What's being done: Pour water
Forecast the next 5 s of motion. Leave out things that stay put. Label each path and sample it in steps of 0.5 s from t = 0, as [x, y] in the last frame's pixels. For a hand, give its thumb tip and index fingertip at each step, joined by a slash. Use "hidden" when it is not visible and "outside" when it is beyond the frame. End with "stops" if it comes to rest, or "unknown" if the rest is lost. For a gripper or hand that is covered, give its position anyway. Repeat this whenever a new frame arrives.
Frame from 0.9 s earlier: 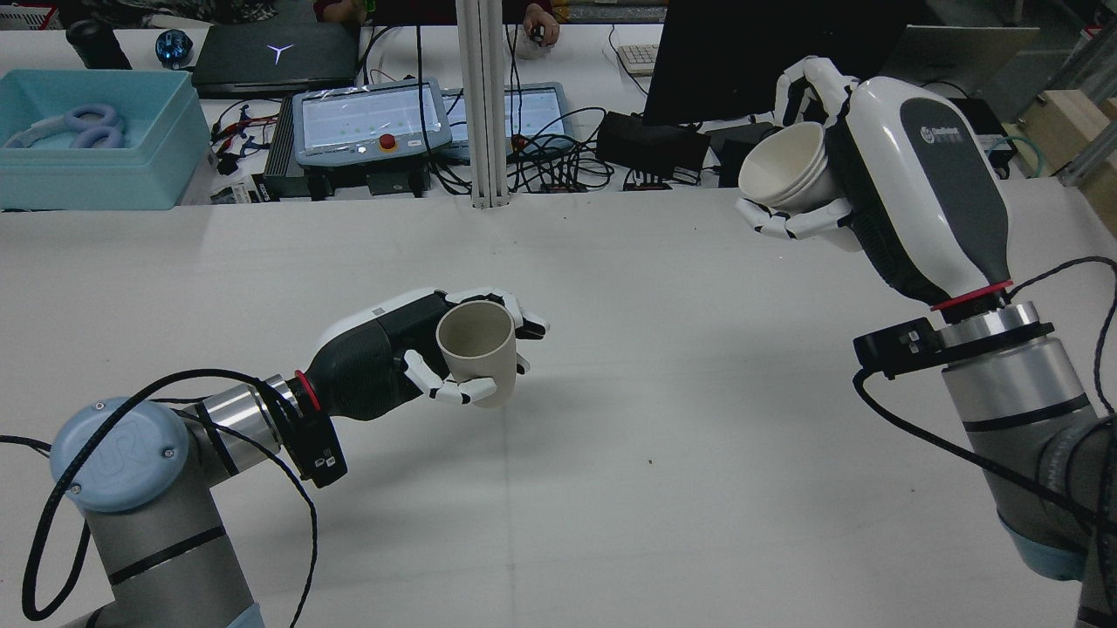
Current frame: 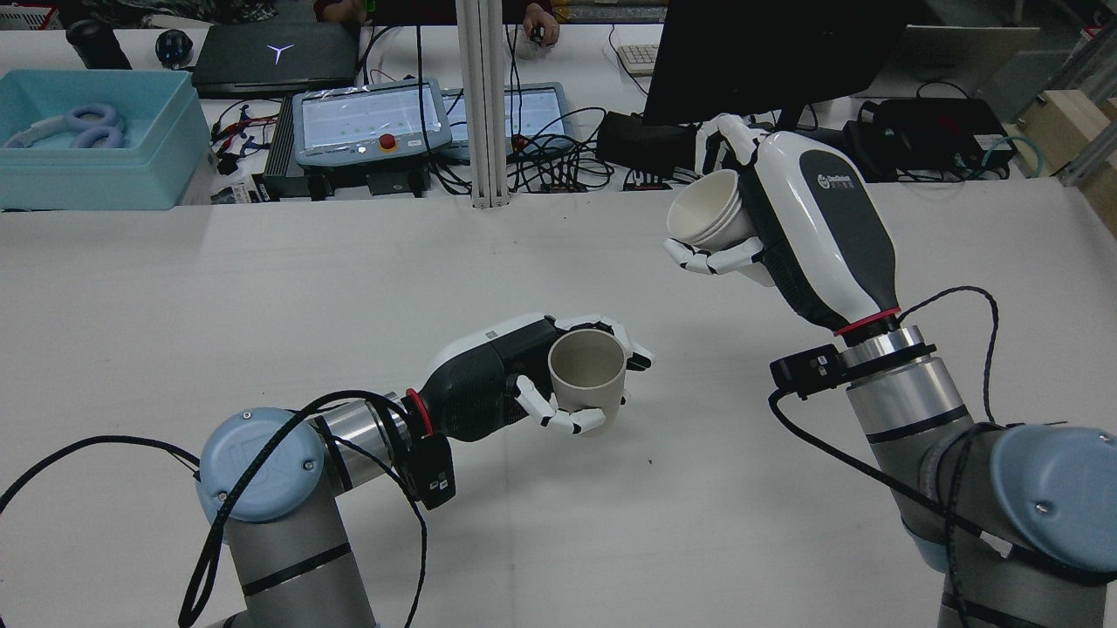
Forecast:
beige paper cup: [588, 379] [606, 394] [610, 391] [605, 378] [599, 363] [479, 264] [312, 197] [129, 239] hidden hidden hidden
stack of white paper cups: [721, 222] [723, 229] [754, 208] [780, 181] [806, 155] [893, 85] [943, 98] hidden hidden hidden hidden
white paper cup: [738, 239] [740, 243] [770, 223] [796, 198] [822, 173] [908, 113] [910, 142] [839, 249] [804, 271] [794, 265] [794, 265]
left robot hand: [602, 417]/[649, 361] [620, 432]/[665, 380] [624, 430]/[668, 379] [620, 415]/[663, 365] [614, 399]/[656, 351] [493, 290]/[531, 246] [326, 219]/[366, 181] [146, 260]/[186, 219] outside outside outside
right robot hand: [667, 244]/[700, 171] [673, 259]/[697, 177] [706, 239]/[728, 157] [732, 213]/[756, 128] [759, 187]/[784, 99] [830, 108]/[877, 22] [918, 106]/[944, 38] outside outside outside outside

